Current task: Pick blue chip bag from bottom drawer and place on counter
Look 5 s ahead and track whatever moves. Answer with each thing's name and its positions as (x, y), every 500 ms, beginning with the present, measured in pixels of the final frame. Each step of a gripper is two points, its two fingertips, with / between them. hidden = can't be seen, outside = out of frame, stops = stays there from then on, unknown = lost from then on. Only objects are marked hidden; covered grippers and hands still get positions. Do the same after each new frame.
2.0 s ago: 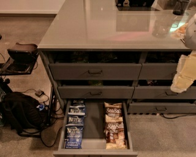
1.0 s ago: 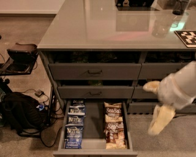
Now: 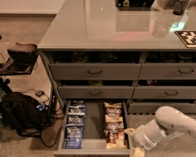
robot gripper: (124, 131)/(130, 156) (119, 128)/(122, 156) (114, 124)/(115, 155) (109, 121)/(109, 151) (108, 120)/(107, 150) (98, 119)/(99, 147) (90, 117)/(92, 144) (90, 116)/(90, 140) (89, 114)/(87, 138) (87, 114)/(86, 138) (84, 114)/(83, 138)

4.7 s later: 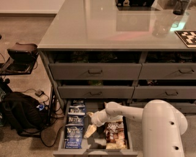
robot gripper: (87, 113)/(85, 138) (83, 114)/(82, 139) (81, 114)/(81, 140) (79, 115)/(79, 140) (76, 116)/(77, 141) (73, 118)/(76, 143) (71, 120)/(75, 145) (70, 122)/(75, 146) (70, 123)/(75, 146) (70, 126)/(73, 144) (72, 128)/(74, 140)

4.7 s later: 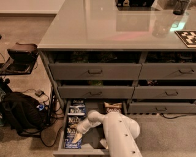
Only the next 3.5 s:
blue chip bag: (74, 137) (75, 137) (78, 134) (82, 128) (91, 117) (98, 116) (103, 116) (106, 117)
robot gripper: (70, 127)/(73, 143) (73, 129)/(74, 139) (78, 127)/(78, 134) (85, 121)/(85, 127) (95, 109)/(94, 116) (103, 107)/(102, 115) (109, 109)/(109, 117) (112, 111)/(113, 120)

